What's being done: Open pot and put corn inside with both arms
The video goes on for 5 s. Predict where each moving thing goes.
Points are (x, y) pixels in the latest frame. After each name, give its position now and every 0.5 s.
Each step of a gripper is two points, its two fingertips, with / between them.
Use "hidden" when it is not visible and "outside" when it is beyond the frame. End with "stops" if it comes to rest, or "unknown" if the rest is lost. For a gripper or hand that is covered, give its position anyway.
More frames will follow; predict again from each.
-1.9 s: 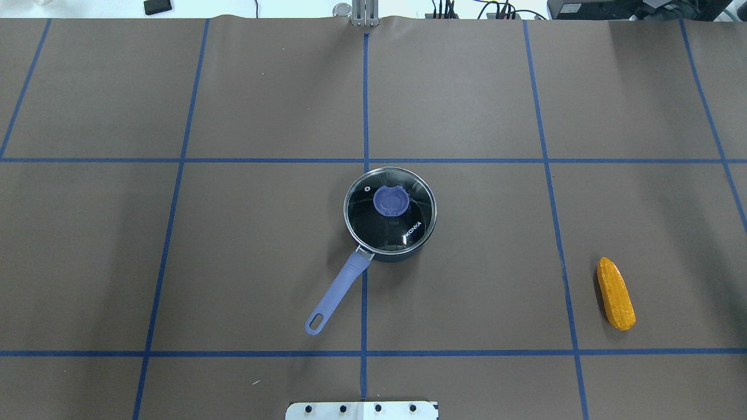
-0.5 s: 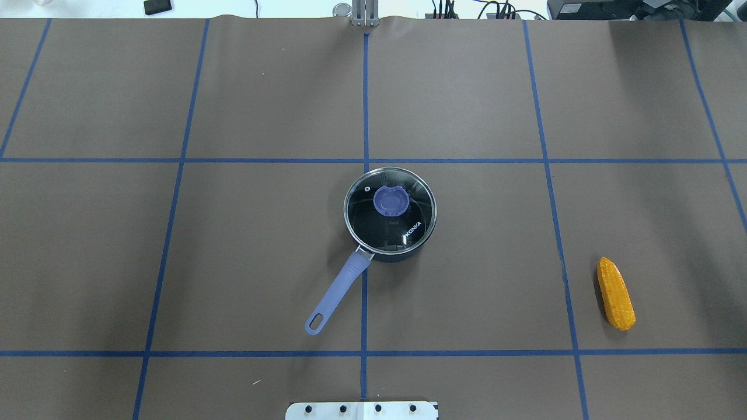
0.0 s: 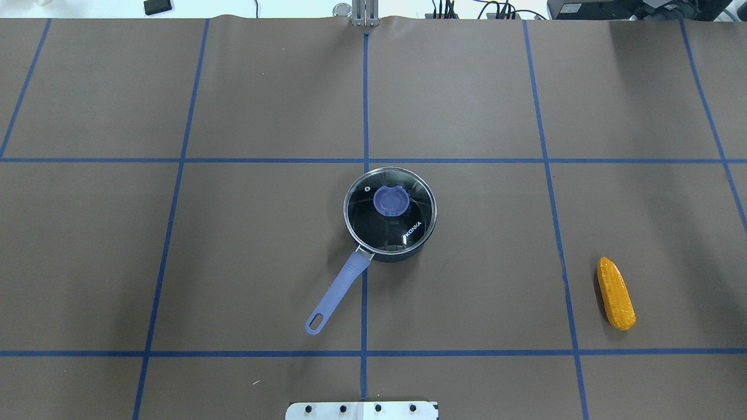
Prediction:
glass lid with blue knob: (390, 210) (390, 210) (390, 210) (390, 210) (390, 210) (390, 210) (390, 210) (389, 211) (392, 209) (365, 210) (228, 210)
robot's left gripper: outside outside (44, 128)/(86, 129) (190, 147)/(238, 144) (309, 163)/(358, 158) (366, 191)/(415, 187) (367, 198)/(416, 195) (371, 200)/(411, 198) (377, 199)/(411, 197) (350, 196)/(386, 196) (214, 194)/(251, 203)

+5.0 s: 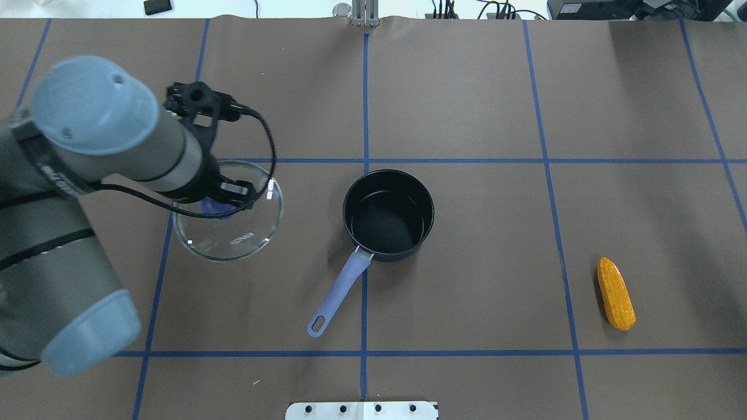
glass lid with blue knob: (228, 210) (108, 219) (48, 241) (29, 261) stops
robot's left gripper: (214, 194)/(251, 203) (87, 193)/(119, 207) (19, 226)/(43, 243) (14, 247)/(35, 261) (12, 243)/(34, 257) (6, 235)/(37, 256) outside outside outside stops
robot's right gripper: outside outside outside outside outside outside (722, 149)/outside (678, 162)/(717, 151) (632, 201)/(672, 193) (606, 252)/(647, 246) (599, 272)/(641, 264)

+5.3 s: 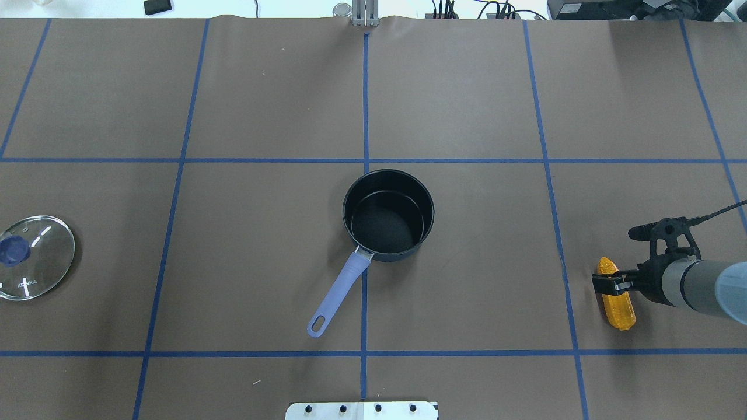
yellow corn cob: (615, 293) (614, 294) (567, 269) (515, 240) (430, 202) (387, 201) (380, 219) stops
robot's right gripper: (596, 278)/(637, 268) (593, 284)/(620, 277) (585, 276)/(604, 272) (496, 227)/(516, 224) (415, 188)/(436, 186) (372, 183)/(393, 182) (362, 194)/(399, 192) (378, 164)/(424, 160) (487, 104)/(531, 90) (617, 94)/(658, 77) outside

